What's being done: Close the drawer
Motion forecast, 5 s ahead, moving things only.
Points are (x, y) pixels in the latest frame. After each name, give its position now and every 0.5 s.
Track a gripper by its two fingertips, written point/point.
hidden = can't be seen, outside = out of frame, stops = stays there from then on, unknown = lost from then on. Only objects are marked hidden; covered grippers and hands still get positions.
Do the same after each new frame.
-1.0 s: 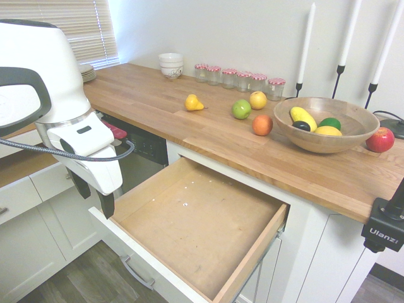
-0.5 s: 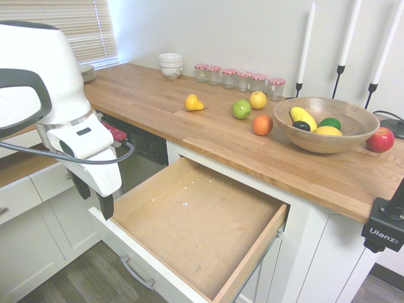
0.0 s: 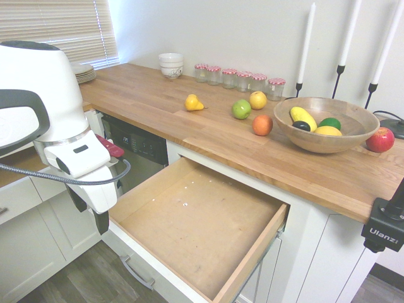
white wooden drawer with metal handle: (189, 234) (189, 234) (189, 234) (189, 234) (189, 234) (189, 234) (189, 234) (190, 233) (191, 232) (195, 230) (201, 226)
gripper: (107, 229)/(88, 210) (109, 249)/(92, 228) (112, 277)/(96, 254) (120, 292)/(103, 269) (135, 296)/(118, 274) (141, 292)/(123, 271) (139, 289)/(126, 273) (137, 283)/(130, 275) (134, 279)/(134, 279) (142, 272)/(142, 272) (156, 261)/(156, 261)

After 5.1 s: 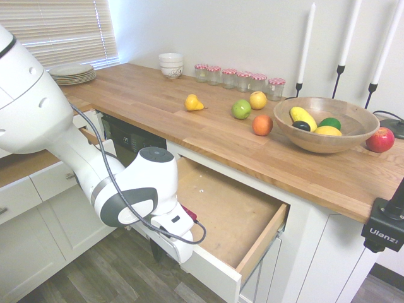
white wooden drawer with metal handle: (203, 225) (210, 218) (215, 211) (220, 206) (224, 202) stops
gripper: (160, 259)/(160, 259) (181, 247)/(181, 247) (193, 231)/(193, 231) (203, 219)/(203, 219) (213, 212)/(213, 212) (214, 213)/(214, 213) (214, 213)/(214, 213) (216, 214)/(210, 210) (207, 205)/(193, 196) (188, 214)/(171, 201) (159, 237)/(141, 220)

